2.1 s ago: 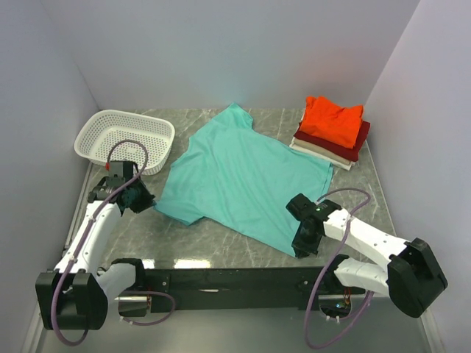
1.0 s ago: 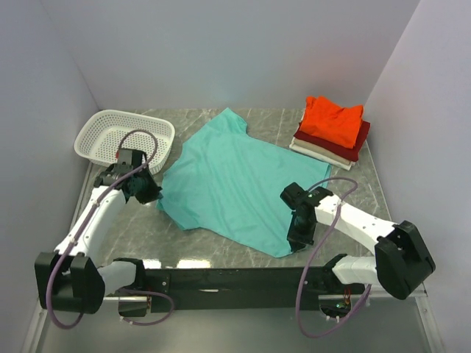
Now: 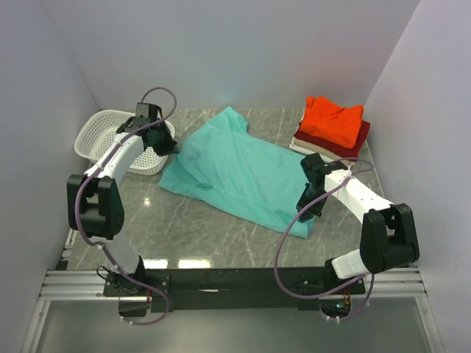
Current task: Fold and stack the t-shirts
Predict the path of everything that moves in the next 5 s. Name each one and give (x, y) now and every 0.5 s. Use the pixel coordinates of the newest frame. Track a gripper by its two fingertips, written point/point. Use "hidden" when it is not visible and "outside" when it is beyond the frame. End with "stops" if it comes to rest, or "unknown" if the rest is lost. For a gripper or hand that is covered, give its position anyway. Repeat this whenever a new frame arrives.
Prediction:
teal t-shirt: (244, 174) (244, 173) (244, 172) (244, 171) (244, 171) (245, 173) (248, 178) (250, 181) stops
robot's left gripper: (179, 151)/(179, 151) (187, 139)/(187, 139) (191, 139)/(191, 139) (192, 137)/(206, 130) (194, 162)/(211, 155) (194, 175)/(210, 167) (189, 181)/(208, 175) (201, 182)/(220, 176) (209, 176)/(227, 170) (213, 171)/(231, 165) (220, 160)/(239, 156)
robot's right gripper: (301, 221)/(301, 221) (304, 218)/(304, 218) (306, 215)/(306, 215) (302, 198)/(314, 204) (286, 194)/(298, 198) (283, 211)/(294, 214) (287, 220)/(298, 223) (289, 222)/(300, 226) (290, 216)/(302, 219) stops

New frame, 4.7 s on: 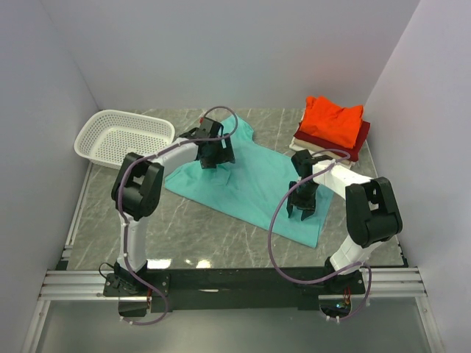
teal t-shirt: (251, 182) (251, 182) (251, 182) (250, 186) (248, 195) (248, 199) (248, 199) (247, 207) (245, 217) stops
robot's left gripper: (216, 167)/(234, 162) (220, 160)/(239, 156) (205, 173)/(225, 168) (196, 188)/(216, 182) (196, 217)/(216, 209) (193, 214)/(215, 205) (196, 202)/(218, 194) (189, 217)/(210, 208) (188, 234)/(209, 224) (189, 221)/(211, 210) (184, 181)/(207, 171)
robot's right gripper: (290, 217)/(301, 219) (290, 217)/(302, 219) (286, 204)/(297, 207) (289, 210)/(299, 213) (294, 214)/(305, 218) (296, 207)/(308, 211) (293, 200)/(304, 204) (293, 216)/(304, 220) (293, 221)/(304, 226) (293, 199)/(304, 203) (310, 170)/(320, 175)

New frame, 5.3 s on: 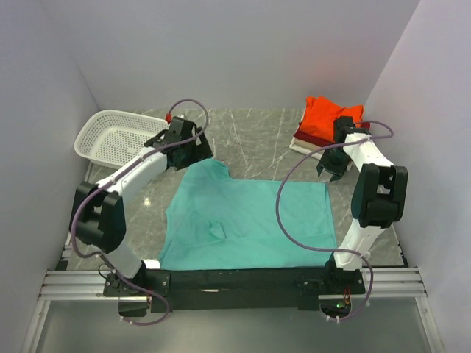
teal t-shirt: (245, 221) (245, 221) (245, 221) (245, 220) (247, 220) (247, 219) (247, 218) (249, 209) (249, 199) (249, 201) (251, 208)
robot's left gripper: (189, 165)/(211, 156) (194, 160)/(215, 153) (194, 160)/(215, 154) (197, 156)/(216, 152) (199, 155)/(212, 153) (199, 155)/(210, 154) (204, 154)/(204, 154) (204, 144)/(204, 144) (200, 136)/(200, 136) (195, 163)/(195, 163) (186, 185)/(186, 185)
robot's right gripper: (320, 176)/(330, 181) (322, 177)/(330, 182) (320, 185)/(326, 188) (323, 187)/(323, 187) (327, 187)/(327, 187) (326, 187)/(326, 187) (326, 185)/(326, 185) (327, 171)/(327, 171) (324, 165)/(324, 165) (323, 174)/(323, 174) (326, 182)/(326, 182)

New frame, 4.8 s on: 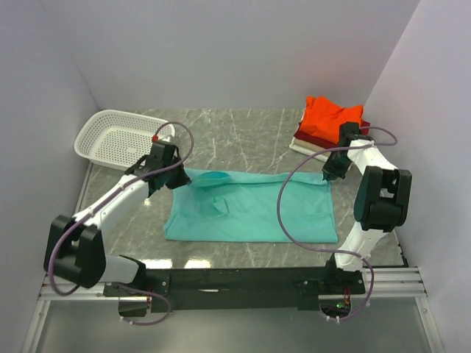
robot's left gripper: (190, 181)/(190, 181) (184, 194)/(184, 194) (186, 207)/(186, 207) (177, 218)/(192, 209) (202, 188)/(217, 182) (213, 208)/(228, 204) (213, 210)/(229, 206) (204, 202)/(222, 198) stops
robot's right gripper: (324, 180)/(324, 180) (326, 189)/(326, 189) (325, 192)/(330, 195) (325, 186)/(336, 192) (318, 197)/(327, 202) (323, 204)/(331, 209) (327, 206)/(329, 208) (329, 206)/(329, 206) (330, 209)/(330, 209) (334, 212)/(334, 212) (332, 212)/(338, 216)

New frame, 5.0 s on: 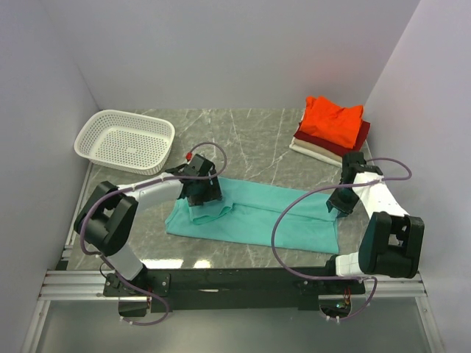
teal t-shirt: (253, 214) (253, 214) (253, 213) (254, 206) (253, 199) (253, 199) (253, 196) (253, 188) (247, 184) (239, 182) (236, 182)
robot's left gripper: (203, 203)/(220, 198) (204, 185)/(221, 179) (201, 187)/(218, 181) (207, 174)/(223, 168) (214, 155)/(231, 151) (211, 155)/(228, 148) (209, 177)/(226, 168) (216, 155)/(232, 148) (217, 145)/(231, 137) (221, 139)/(235, 132) (221, 131)/(235, 124)
robot's right gripper: (331, 212)/(338, 216) (335, 202)/(342, 208) (334, 196)/(340, 201) (334, 202)/(338, 206) (336, 199)/(344, 206) (298, 188)/(306, 192) (293, 201)/(300, 205) (284, 204)/(292, 208) (263, 210)/(271, 213) (246, 214)/(253, 216) (249, 197)/(259, 197)

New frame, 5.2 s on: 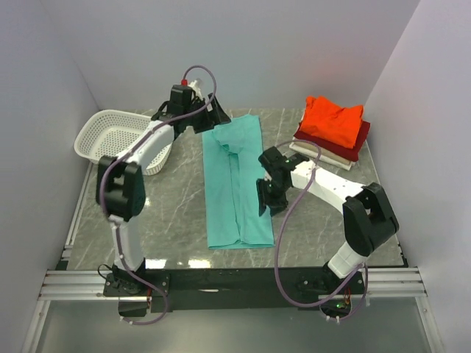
teal t-shirt: (236, 182) (236, 182) (236, 182) (236, 182) (236, 182) (236, 178) (235, 173) (234, 165) (234, 158) (233, 152) (233, 151)
robot's left gripper: (215, 128)/(231, 122) (200, 210)/(220, 207) (197, 235)/(215, 231) (201, 244)/(214, 242) (209, 245)/(212, 245) (211, 241)/(211, 241) (214, 220)/(214, 220) (208, 198)/(208, 198) (207, 174)/(207, 174) (208, 157)/(208, 157) (199, 158)/(216, 149)
robot's right gripper: (260, 215)/(270, 215) (269, 239)/(279, 238) (268, 243)/(277, 243) (269, 245)/(273, 245) (269, 245)/(273, 245) (270, 242)/(270, 242) (266, 221)/(266, 221) (263, 202)/(263, 202) (260, 176)/(260, 176) (261, 160)/(261, 160) (248, 152)/(261, 155)

